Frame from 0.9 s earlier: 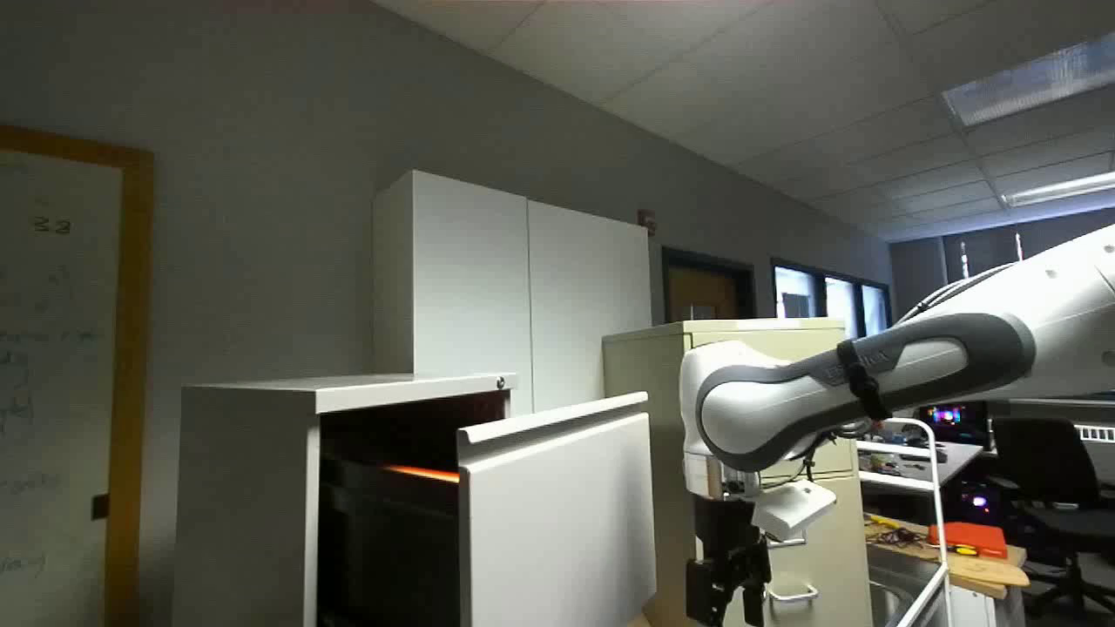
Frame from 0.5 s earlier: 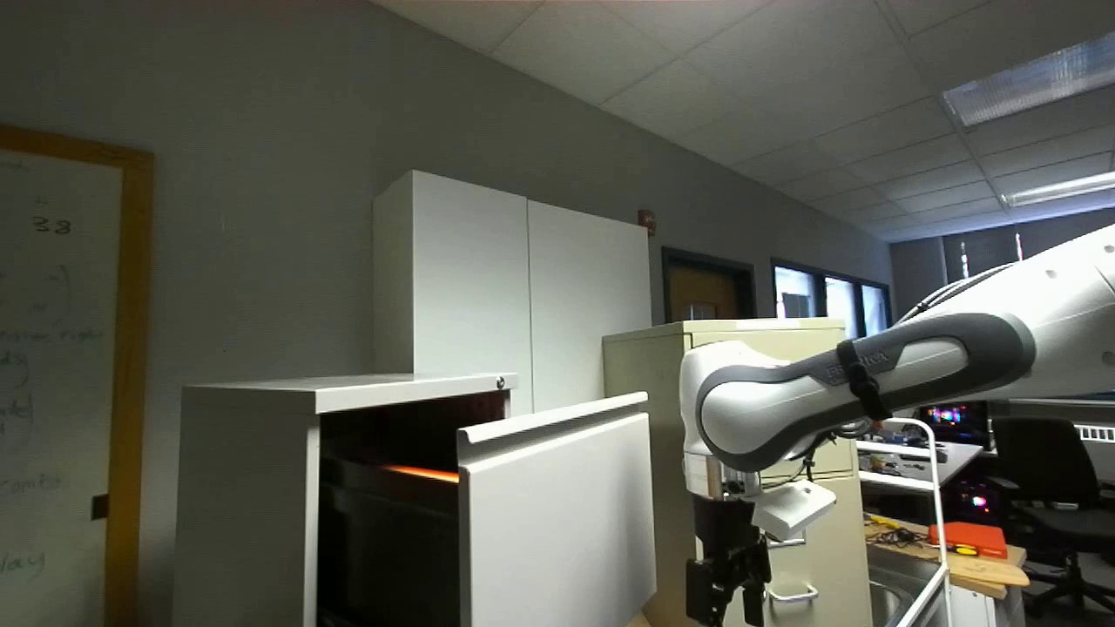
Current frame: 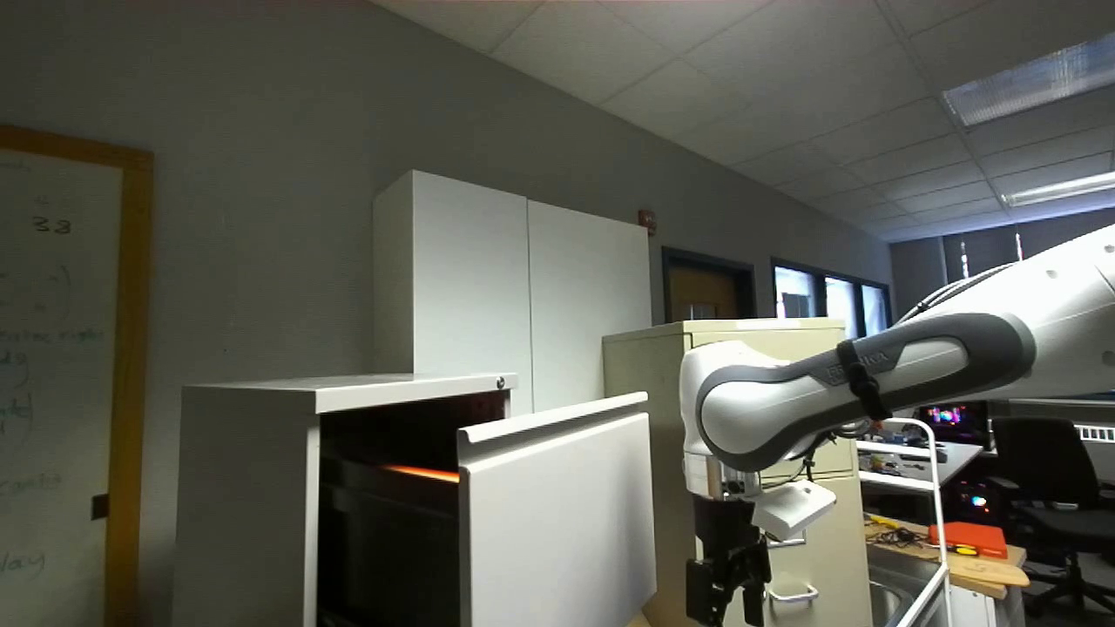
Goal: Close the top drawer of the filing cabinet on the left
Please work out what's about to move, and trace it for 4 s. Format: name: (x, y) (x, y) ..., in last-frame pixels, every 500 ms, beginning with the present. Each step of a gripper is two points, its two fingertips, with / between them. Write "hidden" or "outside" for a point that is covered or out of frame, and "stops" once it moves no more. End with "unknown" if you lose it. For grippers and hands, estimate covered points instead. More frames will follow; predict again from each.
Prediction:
white filing cabinet drawer: (507, 528) (507, 528) (507, 528) (506, 528) (504, 528) (487, 524) (462, 520) (442, 516) (423, 513)
gripper: (754, 624)/outside (754, 625)/outside (743, 617)/outside (689, 593)/(669, 608) (618, 546)/(617, 546) (582, 527)/(581, 528) (527, 518)/(526, 518) (486, 523)/(485, 524) (472, 520)/(472, 520)

